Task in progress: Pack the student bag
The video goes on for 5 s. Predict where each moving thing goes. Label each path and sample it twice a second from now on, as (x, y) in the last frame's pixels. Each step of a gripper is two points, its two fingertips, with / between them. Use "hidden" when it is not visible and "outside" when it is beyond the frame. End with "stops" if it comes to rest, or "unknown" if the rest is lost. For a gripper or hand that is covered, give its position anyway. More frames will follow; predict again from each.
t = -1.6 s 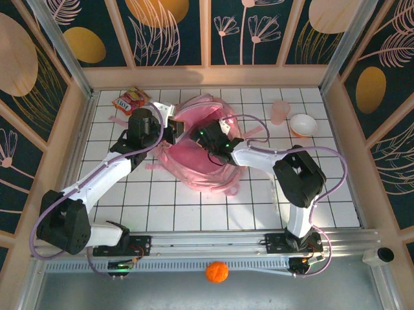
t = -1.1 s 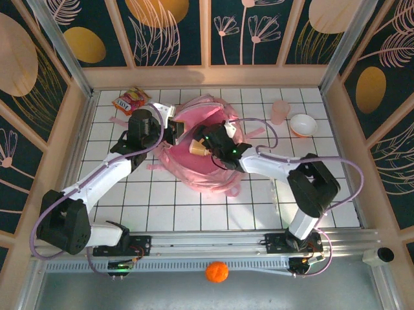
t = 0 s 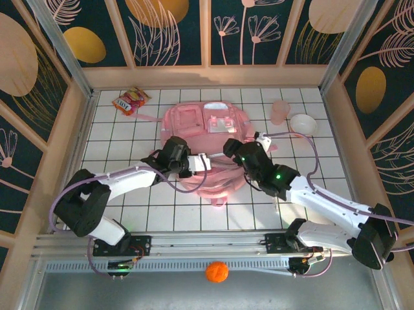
robot's left gripper: (201, 161)/(201, 164) (199, 153)/(203, 174) (184, 141)/(199, 152) (177, 156)/(190, 160) (185, 161)/(198, 164) (167, 137)/(180, 141) (159, 141)/(169, 147) (161, 147)/(166, 158) (164, 151)/(166, 160) (168, 156)/(170, 162) (167, 153)/(169, 157)
robot's right gripper: (230, 143)/(247, 153) (230, 158)/(246, 168) (227, 162)/(243, 171) (228, 159)/(244, 169) (231, 145)/(248, 154) (241, 134)/(256, 143) (234, 148)/(247, 155) (226, 146)/(239, 152) (214, 145)/(227, 149) (200, 148)/(211, 151) (200, 147)/(211, 150)

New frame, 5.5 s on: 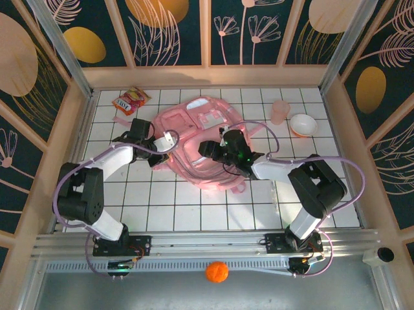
pink backpack: (203, 142) (202, 142) (202, 142) (202, 142) (199, 140) (195, 142) stops
robot's left gripper: (167, 154)/(167, 155) (167, 154)/(168, 158) (166, 154)/(167, 156) (165, 151)/(166, 152) (170, 156)/(171, 158) (181, 167)/(182, 172) (182, 170)/(185, 177) (177, 164)/(179, 167) (177, 165)/(178, 166) (181, 168)/(181, 168) (201, 176)/(201, 176)
robot's right gripper: (200, 148)/(210, 151) (200, 146)/(210, 150) (201, 146)/(210, 149) (201, 146)/(210, 149) (204, 144)/(212, 148) (206, 141)/(214, 145) stops

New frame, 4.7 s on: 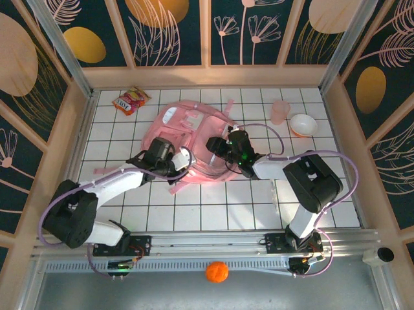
robot's left gripper: (188, 170)/(188, 170) (203, 175)/(205, 182) (181, 150)/(187, 168) (187, 163)/(188, 170) (189, 167)/(189, 167) stops
robot's right gripper: (208, 143)/(214, 147) (209, 140)/(216, 144) (208, 133)/(216, 135) (210, 167)/(219, 167) (204, 175)/(216, 175) (209, 172)/(213, 172) (220, 168)/(221, 169) (218, 170)/(226, 170) (205, 171)/(212, 171) (215, 168)/(215, 168) (233, 166)/(233, 166)

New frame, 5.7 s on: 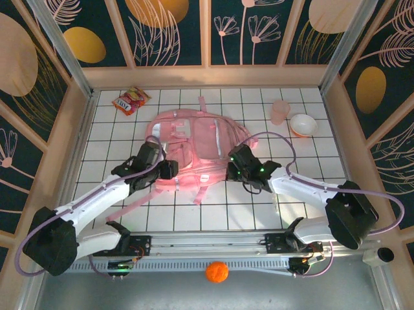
pink backpack: (197, 149) (197, 145) (198, 142) (197, 142) (196, 142) (195, 142) (185, 141) (178, 139) stops
robot's left gripper: (166, 166)/(175, 166) (150, 157)/(158, 154) (157, 145)/(165, 138) (170, 167)/(174, 158) (184, 178)/(188, 168) (191, 173)/(193, 169) (175, 165)/(175, 164) (156, 160)/(160, 157) (153, 134)/(165, 135) (170, 147)/(177, 166) (174, 146)/(181, 165)
robot's right gripper: (231, 171)/(231, 171) (213, 181)/(213, 181) (206, 179)/(206, 179) (205, 179)/(205, 179) (205, 179)/(205, 179) (205, 179)/(205, 179) (210, 173)/(210, 173) (196, 187)/(197, 187) (200, 170)/(206, 170) (203, 165)/(209, 165) (202, 166)/(207, 166)

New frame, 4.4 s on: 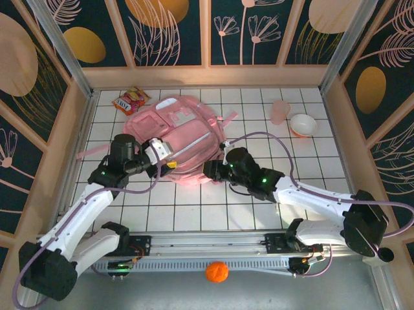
pink backpack: (176, 138) (176, 138) (176, 138) (178, 137) (179, 138) (179, 139) (181, 139) (182, 140) (182, 141) stops
robot's left gripper: (165, 145)/(175, 161) (175, 145)/(181, 165) (178, 146)/(184, 165) (181, 145)/(181, 145) (180, 142)/(180, 142) (182, 142)/(182, 143) (182, 142)/(182, 143) (183, 143)/(184, 145) (181, 144)/(185, 162) (185, 163)/(187, 169) (190, 172)/(190, 173)
robot's right gripper: (204, 166)/(209, 166) (202, 166)/(207, 166) (202, 166)/(207, 166) (207, 168)/(214, 168) (201, 168)/(211, 159) (187, 166)/(195, 156) (196, 157)/(196, 157) (198, 159)/(198, 159) (198, 165)/(198, 165) (197, 169)/(197, 169) (198, 173)/(199, 172)

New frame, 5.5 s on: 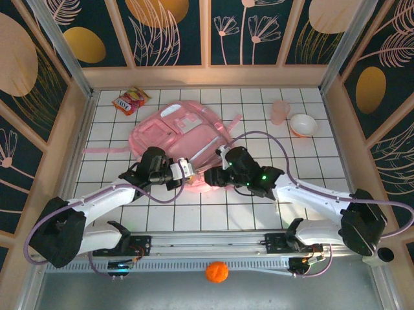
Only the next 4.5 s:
pink backpack: (184, 144) (185, 144) (185, 145) (186, 146) (188, 146) (193, 145) (205, 144) stops
robot's left gripper: (191, 172)/(191, 173) (192, 173)/(192, 173) (192, 173)/(193, 173) (190, 171)/(190, 173) (167, 147)/(180, 152) (156, 162)/(169, 157) (167, 133)/(179, 130) (177, 145)/(184, 159) (197, 162)/(197, 178) (195, 164)/(195, 165)
robot's right gripper: (205, 175)/(213, 173) (199, 182)/(208, 180) (204, 176)/(204, 176) (221, 169)/(221, 169) (219, 173)/(219, 173) (214, 180)/(214, 180) (203, 181)/(203, 181) (204, 179)/(204, 179) (204, 179)/(204, 179) (217, 174)/(217, 174)

